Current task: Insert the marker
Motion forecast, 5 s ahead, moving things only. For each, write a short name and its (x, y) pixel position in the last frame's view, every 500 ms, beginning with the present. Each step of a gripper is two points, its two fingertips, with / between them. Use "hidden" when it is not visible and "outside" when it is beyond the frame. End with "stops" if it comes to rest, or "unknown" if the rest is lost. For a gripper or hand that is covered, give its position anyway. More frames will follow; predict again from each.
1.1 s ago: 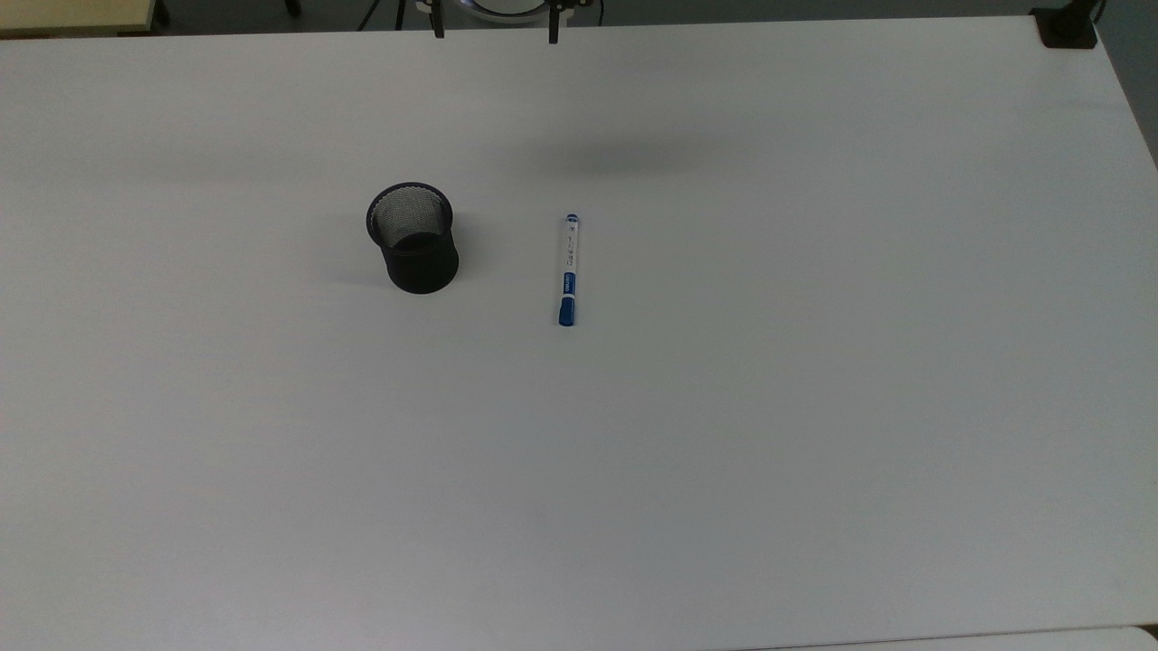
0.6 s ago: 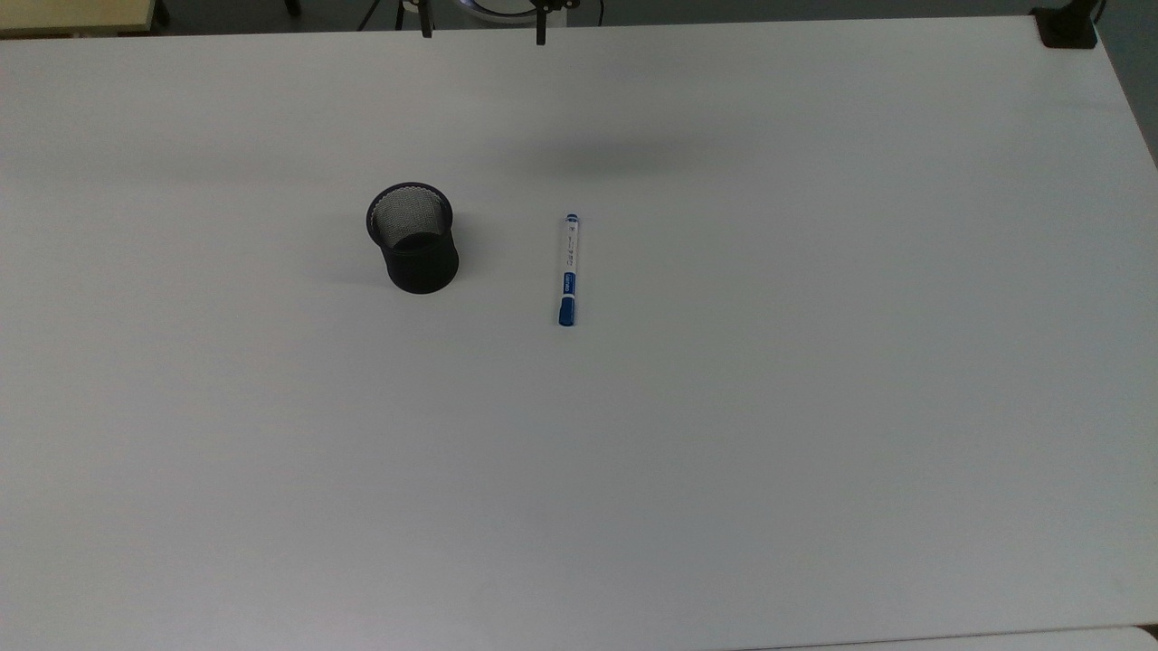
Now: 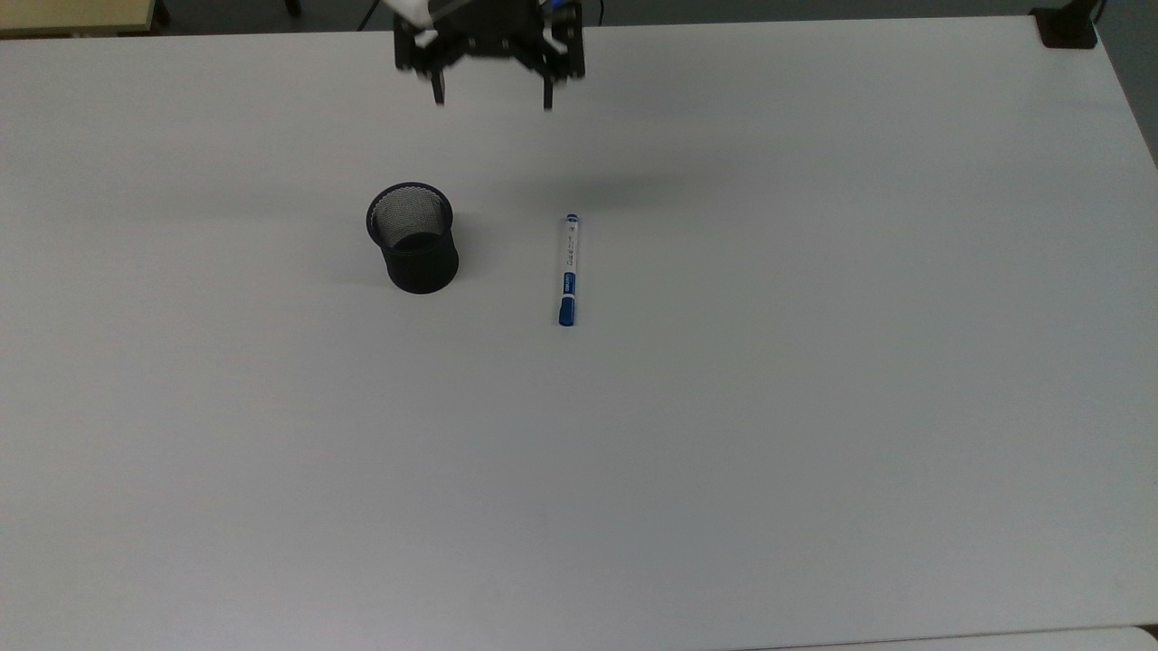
blue and white marker: (570, 271) (570, 271) (570, 271) (571, 271) (574, 272) (563, 271) (496, 247) (427, 208) (400, 210) (395, 232) (414, 239)
gripper: (446, 101)/(543, 105) (486, 220)/(572, 219) (522, 278)/(593, 278) (555, 299)/(603, 302) (568, 304)/(589, 306) (563, 307)/(578, 309) (493, 284)/(510, 287) (413, 227)/(430, 231) (358, 233)/(375, 238) (361, 258)/(381, 265) (364, 239)/(444, 262)

